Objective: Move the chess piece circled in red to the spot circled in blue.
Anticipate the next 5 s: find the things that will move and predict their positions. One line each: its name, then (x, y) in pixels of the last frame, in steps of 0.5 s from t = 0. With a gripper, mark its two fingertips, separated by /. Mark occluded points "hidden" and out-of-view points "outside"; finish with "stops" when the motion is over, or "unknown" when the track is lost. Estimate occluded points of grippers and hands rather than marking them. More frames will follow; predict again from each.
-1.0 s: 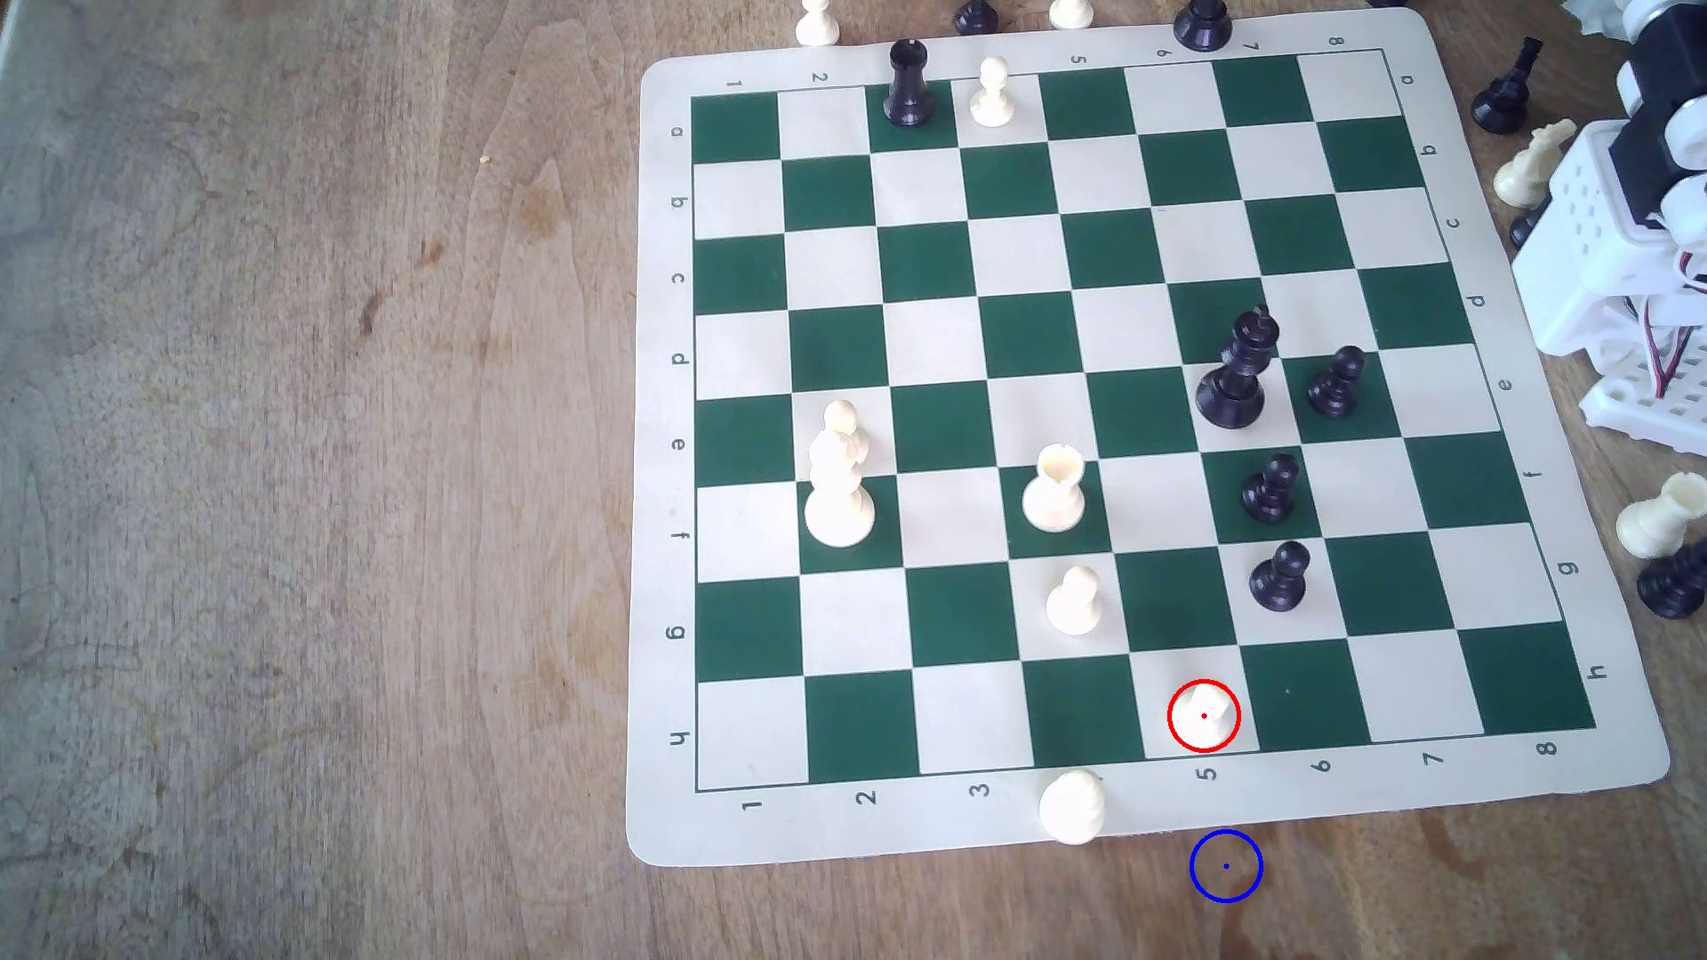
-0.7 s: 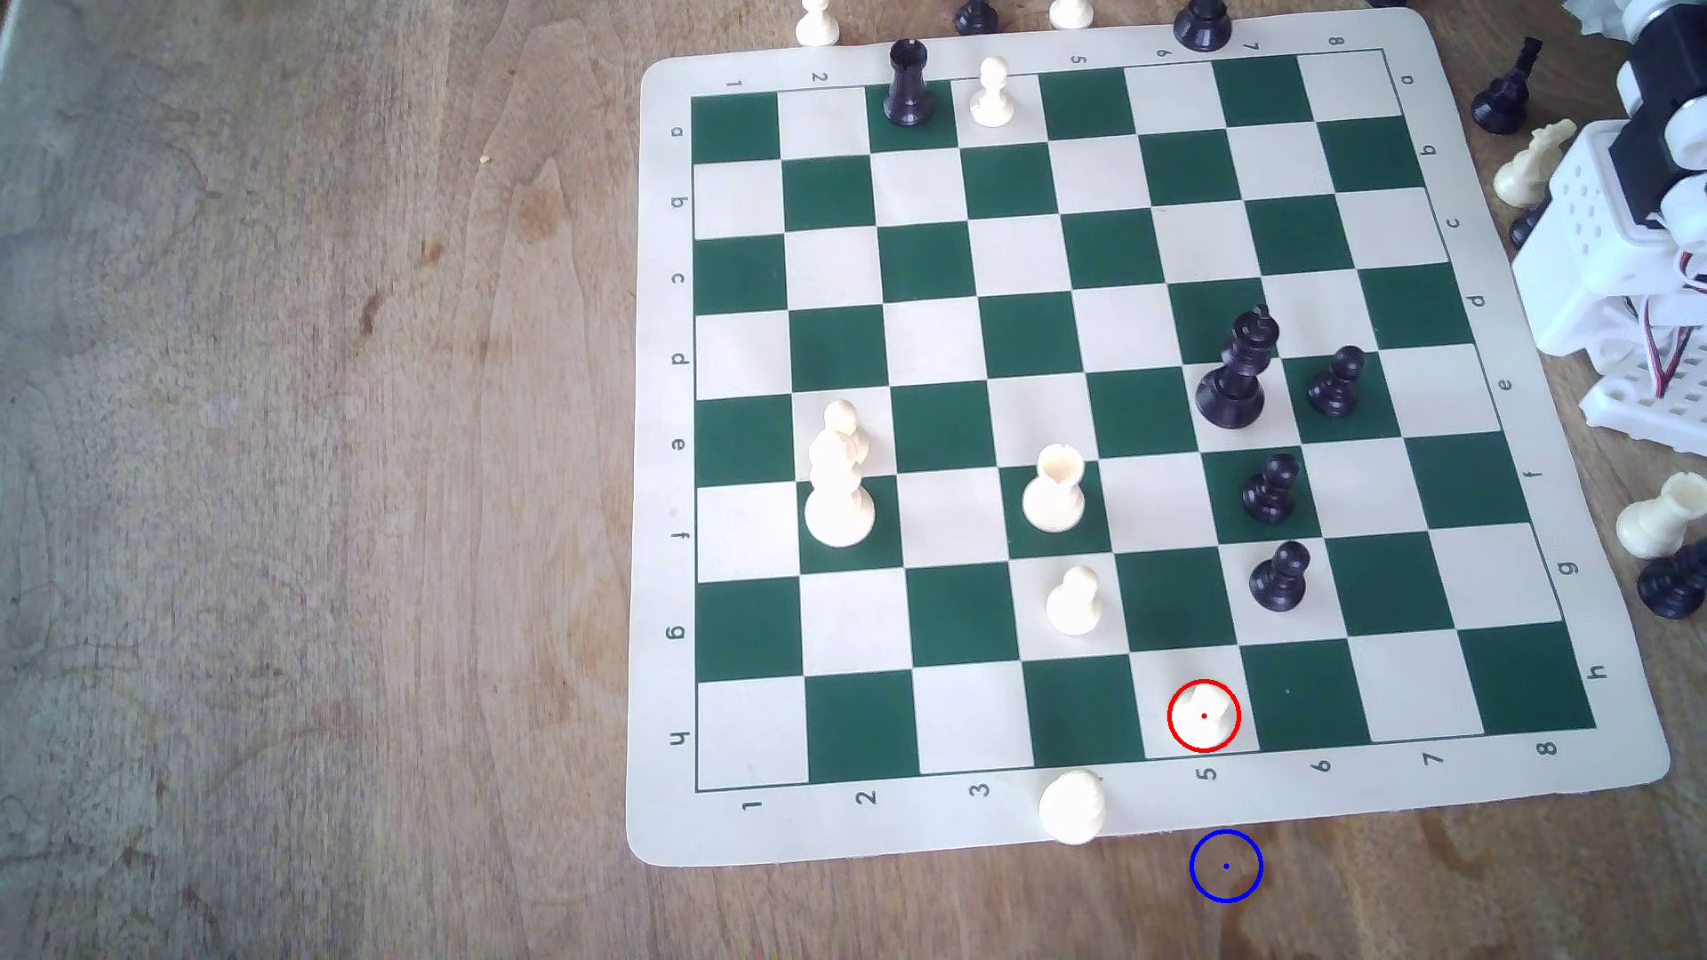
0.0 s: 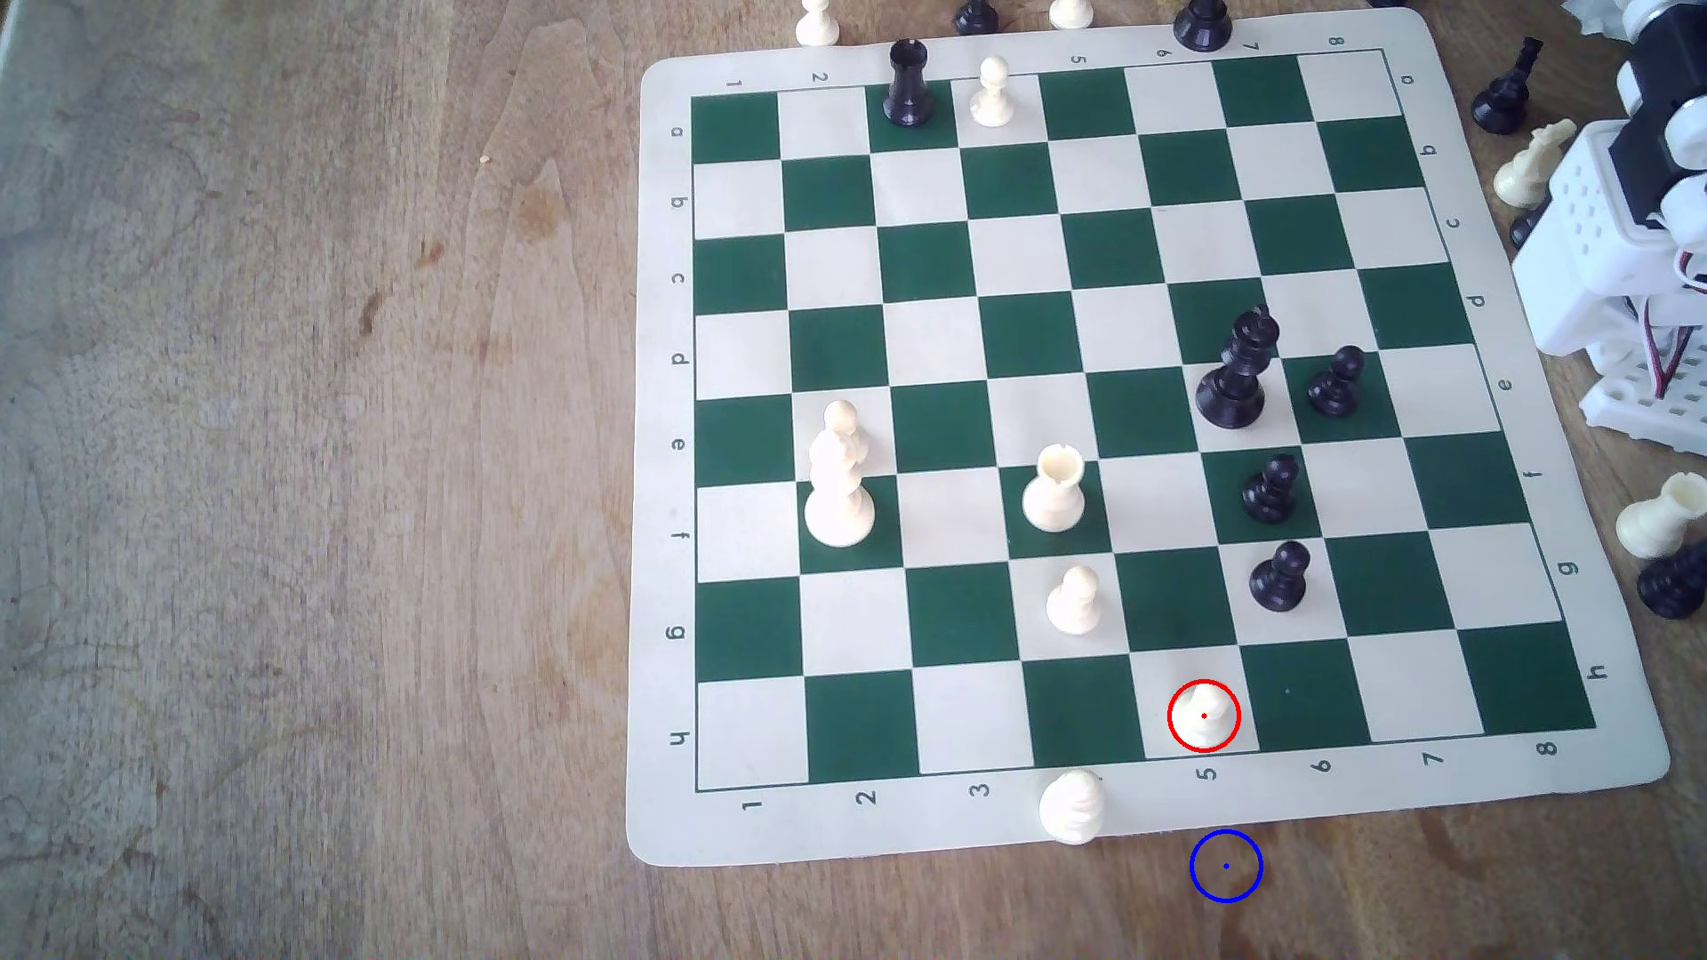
gripper: outside outside (1399, 349)/(1399, 348) (1332, 633)/(1325, 626) (1252, 587)/(1225, 550) (1321, 655)/(1282, 613) (1278, 690)/(1238, 644) (1230, 675)/(1193, 629) (1229, 704)/(1191, 658) (1232, 711)/(1195, 666) (1221, 728)/(1186, 686)

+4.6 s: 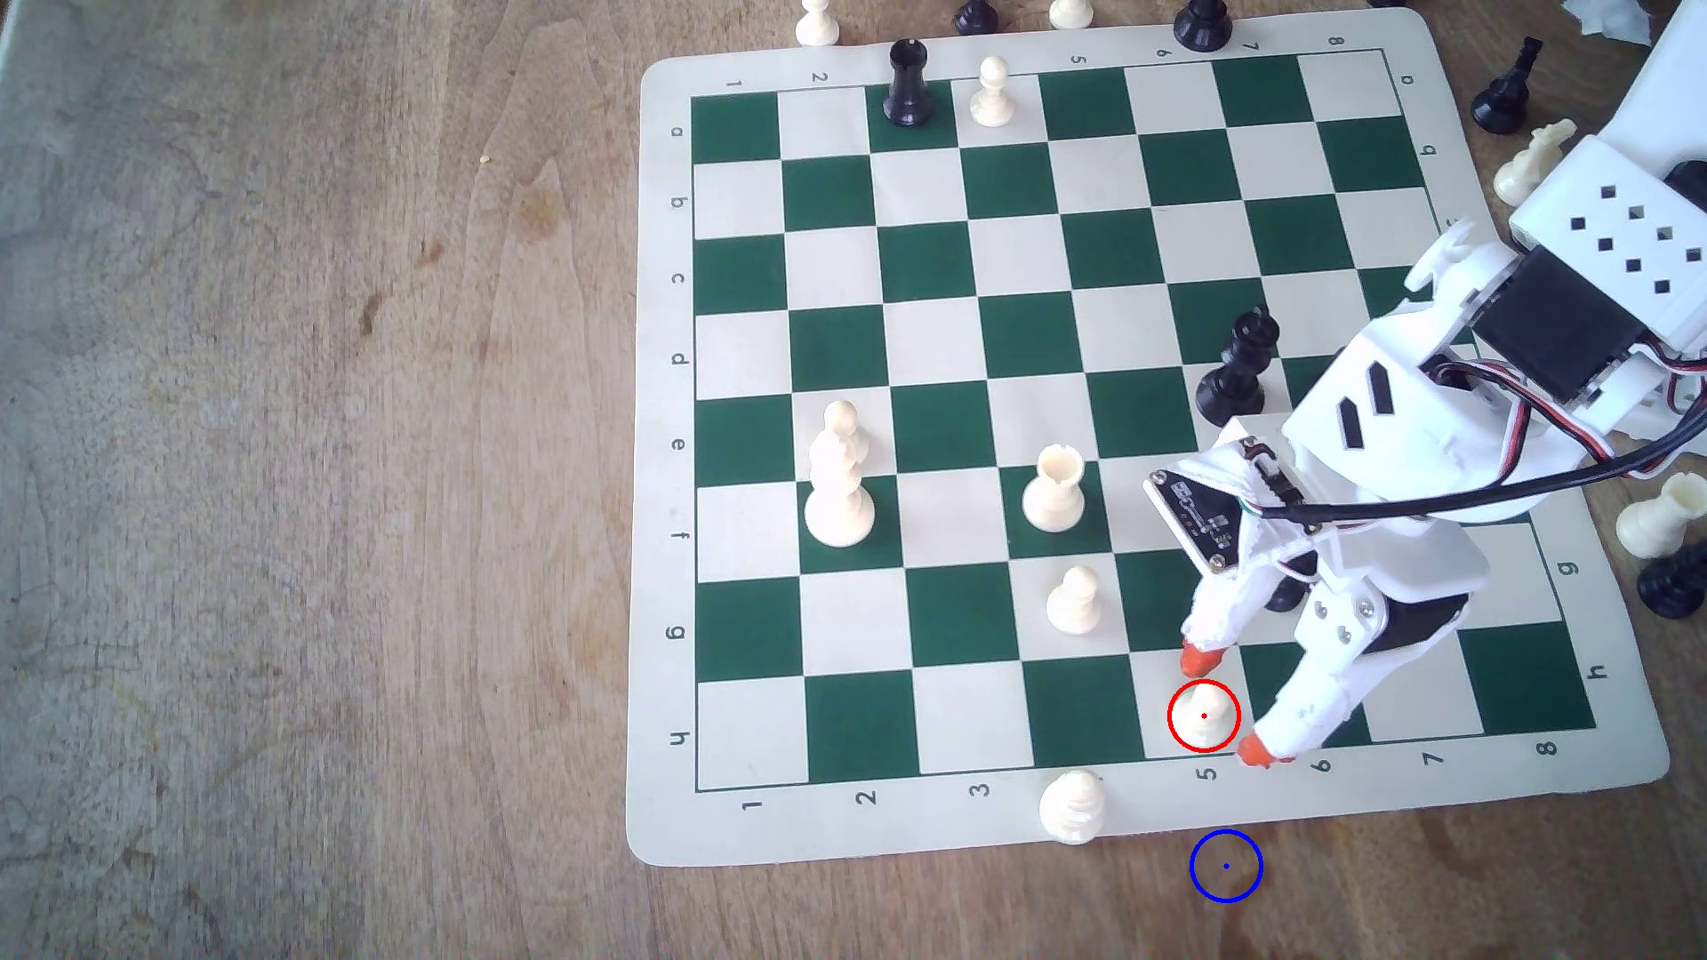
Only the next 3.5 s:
white pawn: (1203, 715) (1203, 715) (1210, 735) (1228, 786) (1246, 837) (1228, 854) stops
gripper: (1227, 711)/(1191, 666) (1221, 728)/(1187, 687) (1223, 726)/(1211, 711) (1205, 706)/(1191, 690) (1279, 841)/(1262, 826) (1250, 860)/(1235, 844) (1245, 864)/(1230, 849) (1243, 867)/(1191, 813)

